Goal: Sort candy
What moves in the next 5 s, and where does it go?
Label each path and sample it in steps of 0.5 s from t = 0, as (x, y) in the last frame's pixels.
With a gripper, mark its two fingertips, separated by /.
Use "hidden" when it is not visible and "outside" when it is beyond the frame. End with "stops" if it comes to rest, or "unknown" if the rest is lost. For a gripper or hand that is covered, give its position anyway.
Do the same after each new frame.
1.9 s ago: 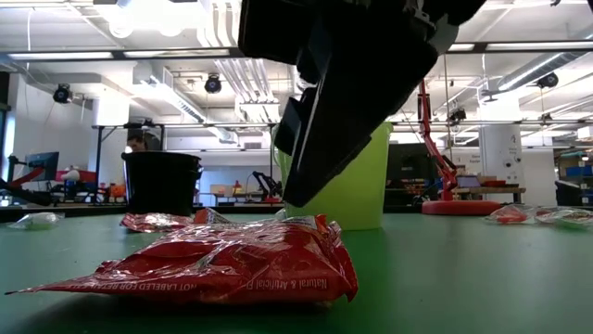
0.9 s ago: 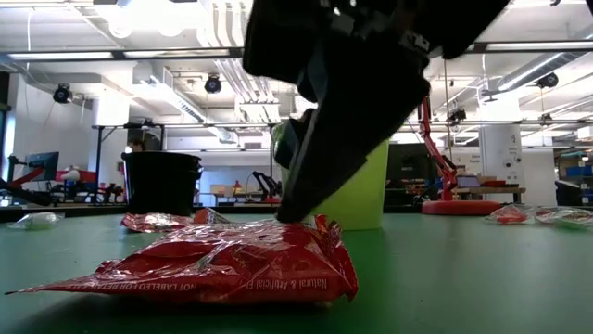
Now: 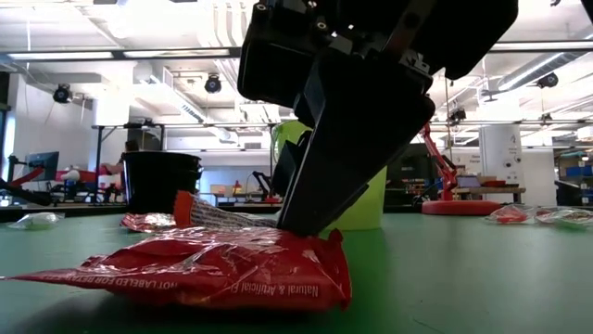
red candy bag: (221, 269) (221, 258) (235, 217) (244, 135) (252, 206) (255, 226) (255, 226) (255, 226) (255, 226) (261, 225) (261, 225)
orange candy packet with white label: (247, 231) (252, 230) (273, 228) stops
robot's right gripper: (315, 229)/(300, 250) (302, 252)/(299, 257) (304, 171)/(304, 171) (276, 65)/(276, 65) outside (262, 21)/(261, 22) (246, 63)/(239, 87) (224, 79)/(213, 95) (223, 150)/(208, 156) (253, 212)/(234, 209) (240, 207)/(226, 200)

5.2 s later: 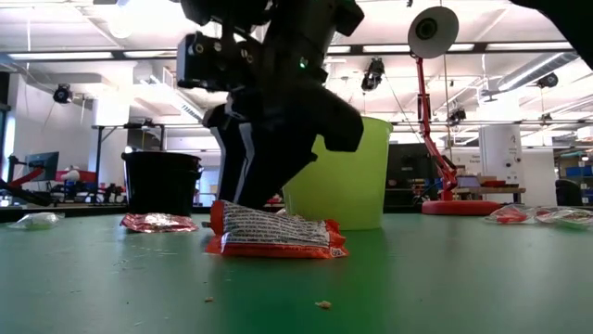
red candy bag: (258, 225) (258, 225) (261, 219) (250, 213) (230, 192) (238, 105) hidden hidden hidden hidden hidden
robot's right gripper: (243, 206)/(228, 200) (241, 186)/(232, 182) (251, 239)/(242, 231) (258, 273)/(257, 272) (226, 192)/(226, 192) (237, 105)/(237, 105) outside outside outside outside outside

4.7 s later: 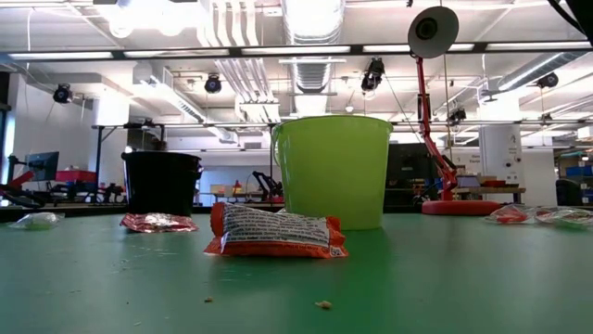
red candy bag: hidden hidden hidden hidden (175, 38) (170, 68) (163, 117) (160, 143) hidden hidden hidden
robot's left gripper: outside outside outside outside (162, 15)/(162, 15) (160, 50)/(161, 50) (147, 100)/(147, 100) (152, 125)/(152, 125) (162, 119)/(169, 121) (156, 105)/(160, 108) (151, 93)/(154, 96)
robot's right gripper: outside outside outside outside outside (306, 14)/(308, 15) (339, 59)/(340, 58) (345, 73)/(345, 73) (349, 78)/(350, 78) (334, 76)/(334, 77) (317, 116)/(319, 117)

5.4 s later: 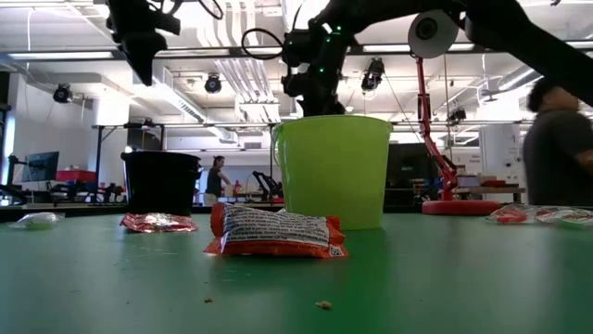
orange candy packet: hidden hidden hidden hidden hidden hidden hidden (321, 98) (318, 82) hidden hidden
robot's left gripper: (145, 82)/(148, 85) (145, 79)/(147, 81) (144, 77)/(146, 80) (143, 77)/(145, 80) (143, 77)/(145, 80) (143, 77)/(145, 80) (143, 77)/(145, 80) (143, 77)/(145, 80) (139, 78)/(140, 80) (133, 81)/(134, 83) (135, 82)/(136, 82)
robot's right gripper: (308, 139)/(311, 141) (299, 133)/(304, 138) (302, 179)/(307, 183) (305, 204)/(311, 207) (311, 209)/(313, 210) (316, 193)/(316, 193) (315, 123)/(315, 123) (326, 95)/(326, 95) (325, 75)/(325, 75) (325, 67)/(327, 77) (329, 47)/(336, 58)

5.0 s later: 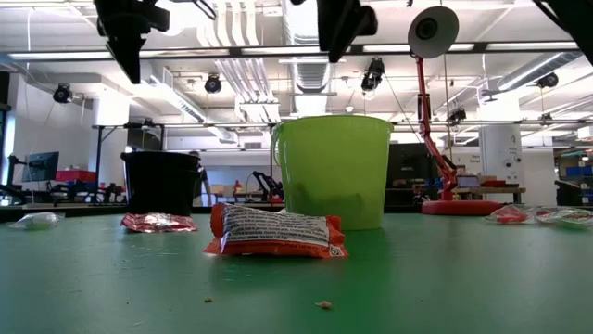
red candy in clear wrapper: (550, 213) (550, 213) (550, 213) (550, 213) (550, 213) (551, 213) (553, 212) (552, 205) (487, 144) (380, 49) hidden
robot's left gripper: (135, 82)/(136, 82) (130, 75)/(131, 75) (136, 73)/(137, 73) (140, 78)/(141, 78) (143, 83)/(144, 84) (143, 83)/(144, 84) (143, 83)/(144, 83) (143, 83)/(144, 83) (150, 81)/(148, 80) (190, 38)/(185, 31) outside
robot's right gripper: (329, 47)/(336, 58) (387, 63)/(399, 67) (471, 100)/(484, 99) (535, 145)/(543, 141) (573, 187)/(579, 180) (591, 215)/outside outside (587, 211)/(587, 211) (502, 147)/(502, 147) (371, 51)/(371, 51) (306, 20)/(306, 20)

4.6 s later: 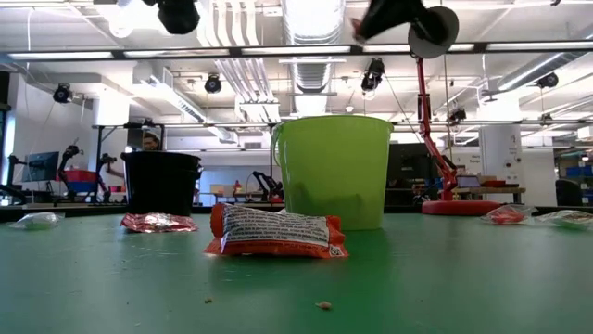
robot's left gripper: (197, 18)/(191, 8) outside outside outside outside outside outside outside outside outside outside
robot's right gripper: (357, 41)/(357, 41) (293, 6)/(293, 6) outside outside outside outside outside (262, 10)/(269, 20) (275, 24)/(281, 32) (293, 38)/(297, 45) (295, 40)/(299, 46)

